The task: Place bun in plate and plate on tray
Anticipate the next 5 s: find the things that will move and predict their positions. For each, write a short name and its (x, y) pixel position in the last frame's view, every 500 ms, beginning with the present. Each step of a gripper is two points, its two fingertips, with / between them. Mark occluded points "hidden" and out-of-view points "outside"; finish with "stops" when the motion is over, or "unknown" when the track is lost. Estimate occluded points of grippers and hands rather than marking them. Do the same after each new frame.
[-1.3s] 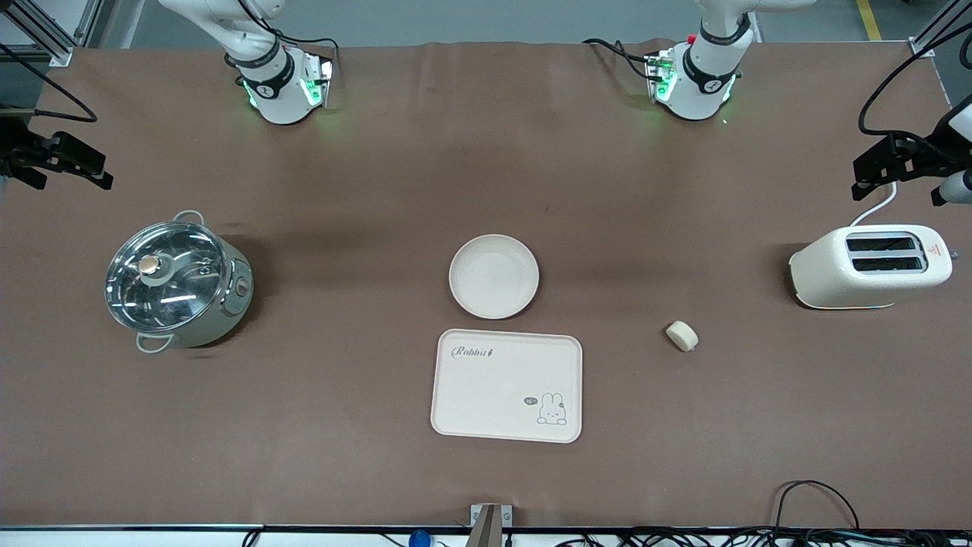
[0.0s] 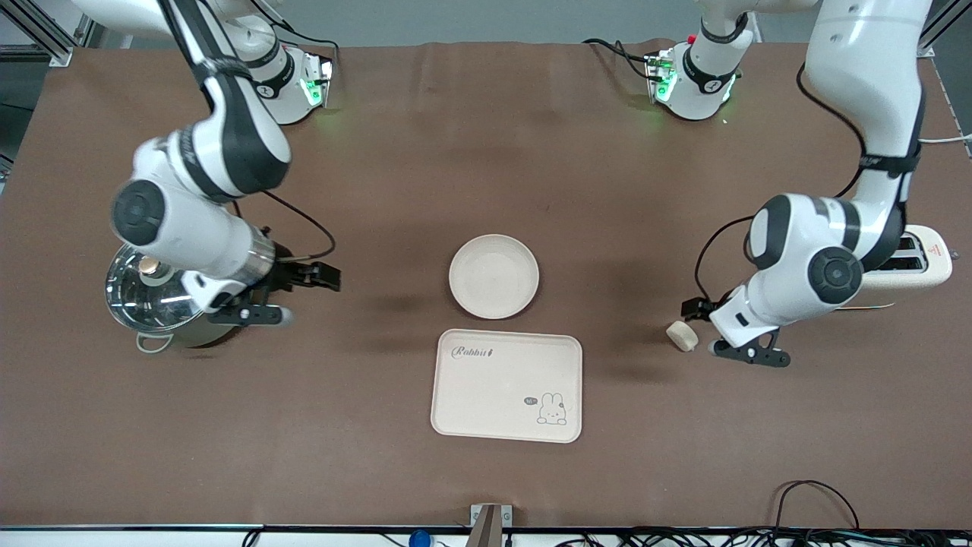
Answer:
small pale bun: (682, 336) (682, 336) (676, 336) (639, 327) (582, 311) hidden hidden (494, 303) (496, 311) (501, 317) (502, 340)
round cream plate: (494, 277) (494, 277) (494, 277) (494, 277) (494, 277) (494, 277) (495, 278) (495, 280) (497, 286) (501, 291) (504, 314)
robot's left gripper: (688, 318)/(731, 326) (669, 337)/(708, 345) (674, 341)/(688, 343) (642, 335)/(646, 335) (548, 302)/(552, 302) (502, 289)/(520, 283) (520, 300)/(562, 290) (635, 303)/(686, 302) (773, 253)/(836, 258) (811, 190)/(878, 195) (811, 195)/(877, 200)
robot's right gripper: (292, 286)/(336, 286) (387, 272)/(424, 275) (428, 266)/(463, 268) (438, 269)/(472, 271) (439, 273)/(474, 276) (440, 274)/(474, 277) (455, 278)/(471, 279) (461, 280)/(461, 280) (463, 285)/(464, 285) (466, 291)/(466, 291) (468, 305)/(468, 305)

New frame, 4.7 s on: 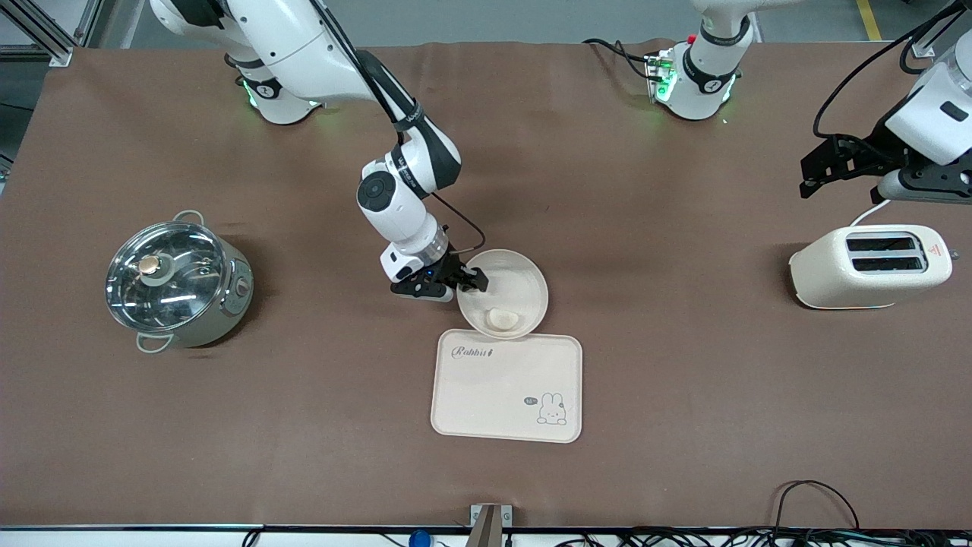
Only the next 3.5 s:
small pale bun: (503, 319) (502, 355) (502, 391) (505, 406) stops
round cream plate: (503, 293) (505, 328) (505, 364) (510, 379) stops
robot's left gripper: (805, 194)/(870, 199) (814, 194)/(881, 200) (815, 196)/(881, 202) (817, 197)/(884, 203) (820, 197)/(887, 203) (816, 198)/(884, 204) (819, 200)/(887, 205) (824, 201)/(892, 206)
robot's right gripper: (468, 293)/(468, 293) (469, 320)/(469, 320) (472, 359)/(472, 359) (468, 373)/(471, 374) (456, 374)/(476, 381) (404, 358)/(437, 371) (245, 307)/(286, 316) (144, 226)/(195, 235)

